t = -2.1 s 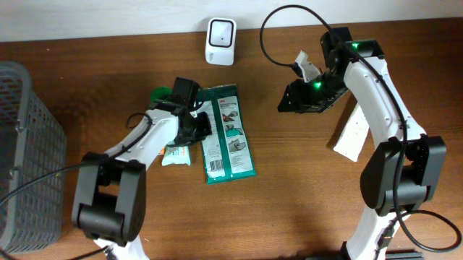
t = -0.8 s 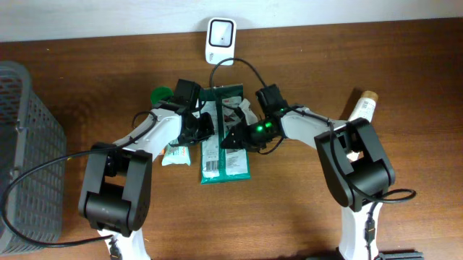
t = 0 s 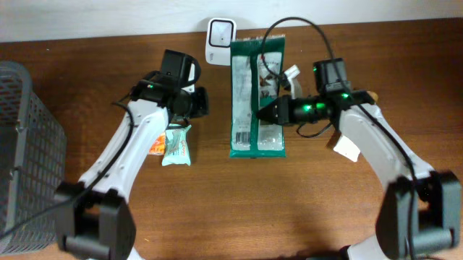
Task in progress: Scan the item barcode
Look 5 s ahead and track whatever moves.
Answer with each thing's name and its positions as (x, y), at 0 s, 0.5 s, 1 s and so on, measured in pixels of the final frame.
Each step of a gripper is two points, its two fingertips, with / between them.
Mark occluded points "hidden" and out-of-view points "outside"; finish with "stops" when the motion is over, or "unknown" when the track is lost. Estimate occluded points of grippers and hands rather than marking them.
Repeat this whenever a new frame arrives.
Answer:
green 3M glove package: (258, 97) (259, 84) (259, 71) (254, 53) (250, 22) (212, 12) (199, 13) (230, 27) (287, 60) (348, 106) (347, 112)
robot's left gripper: (200, 108)/(203, 107) (147, 96)/(166, 90) (118, 101)/(154, 87) stops
robot's right gripper: (258, 115)/(259, 115) (263, 107)/(263, 107) (265, 77)/(265, 77) (261, 77)/(261, 77) (240, 15)/(240, 15) (214, 15)/(214, 15) (211, 17)/(211, 17) (212, 14)/(212, 13) (321, 62)/(322, 62) (356, 120)/(361, 123) (335, 104)/(351, 111)

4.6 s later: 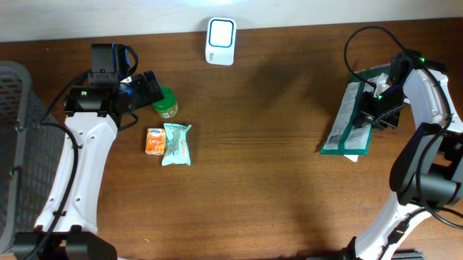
green 3M glove package: (356, 112) (346, 111) (336, 111) (328, 110) stops
mint green wipes packet: (176, 144) (176, 144) (176, 144) (177, 144) (204, 141) (264, 137) (252, 151) (251, 151) (251, 151) (239, 148) (227, 144)
robot's left gripper: (118, 101)/(154, 87) (118, 101)/(154, 87) (118, 101)/(154, 87) (118, 101)/(154, 87) (119, 101)/(154, 87) (119, 101)/(155, 87) (119, 101)/(155, 87) (119, 100)/(155, 86) (65, 103)/(101, 81) stops
robot's right gripper: (355, 122)/(364, 127) (308, 99)/(329, 106) (190, 125)/(202, 125) (177, 138)/(187, 140) (204, 133)/(204, 133) (276, 121)/(276, 121) (244, 145)/(256, 139) (235, 134)/(252, 125) (225, 140)/(240, 129) (243, 150)/(252, 142) (214, 133)/(215, 133)

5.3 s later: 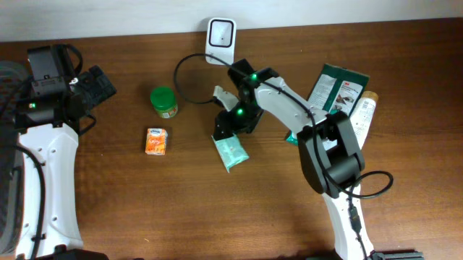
mint green wipes packet: (230, 149) (234, 146) (234, 147) (236, 145) (242, 134) (245, 121) (241, 117) (237, 107) (246, 104) (235, 40) (233, 26)
robot's right gripper: (217, 138)/(227, 134) (225, 134)/(225, 134) (223, 139)/(223, 139) (219, 157)/(222, 156) (246, 142)/(251, 140) (257, 104)/(273, 108) (247, 122)/(251, 124) (248, 103)/(249, 103) (258, 97)/(258, 97) (247, 39)/(248, 39) (232, 10)/(232, 10)

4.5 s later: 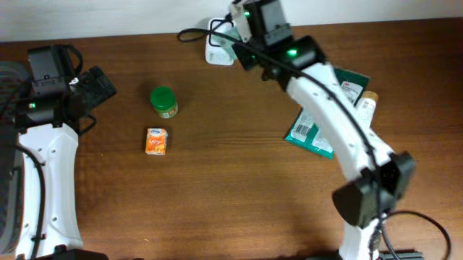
mint green wipes packet: (235, 40) (233, 26) (231, 13) hidden (330, 77) (346, 105) (344, 113) stops
green-lidded jar: (164, 102) (164, 102) (164, 102) (164, 102) (164, 102) (164, 102) (164, 102) (164, 102) (164, 102) (171, 101) (182, 100)
robot's right gripper: (247, 39)/(248, 39) (232, 10)/(232, 10) (232, 12)/(232, 12) (249, 11)/(249, 10) (356, 70)/(356, 70) (354, 103)/(372, 112) (212, 62)/(241, 48) (149, 98)/(171, 78) (151, 108)/(172, 88) (153, 110)/(170, 94) (172, 104)/(185, 93)

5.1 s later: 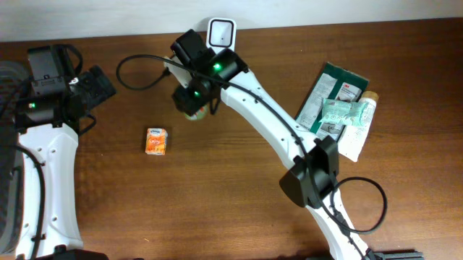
green-lidded jar: (193, 105) (205, 123) (212, 134) (211, 132) (218, 125) (230, 117) (228, 115) (215, 104) (222, 80) (223, 80) (227, 9)
robot's right gripper: (181, 106)/(195, 94) (200, 139)/(215, 126) (194, 127)/(218, 105) (204, 146)/(216, 121) (212, 123)/(230, 117) (216, 111)/(240, 100) (223, 117)/(238, 109) (214, 93)/(223, 93) (224, 68)/(225, 74) (228, 81)/(238, 78) (221, 32)/(226, 15)

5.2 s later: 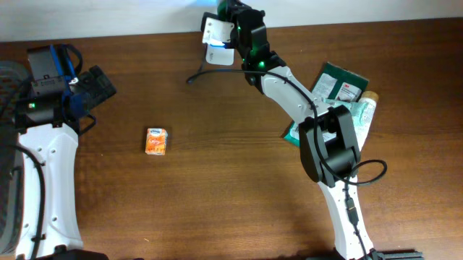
green 3M glove package: (326, 111) (326, 111) (326, 111) (326, 111) (335, 113) (342, 115) stops
mint green wipes packet: (344, 113) (344, 113) (344, 113) (344, 113) (350, 114) (356, 115) stops
green-lidded jar: (227, 9) (227, 17) hidden (298, 97) (306, 101) (312, 102) stops
orange tissue pack: (156, 142) (156, 142) (156, 142) (156, 142) (156, 142) (156, 142) (156, 142) (156, 142) (156, 142) (193, 142) (222, 143)
white tube with gold cap: (357, 126) (357, 126) (357, 126) (357, 126) (364, 128) (370, 130) stops
robot's right gripper: (226, 18)/(230, 3) (225, 33)/(227, 18) (234, 47)/(249, 36) (290, 95)/(305, 92) (290, 99)/(305, 96) (302, 106)/(332, 102) (232, 68)/(259, 63) (177, 115)/(195, 112) (156, 145)/(167, 146) (204, 146)/(204, 145) (222, 138)/(230, 125)

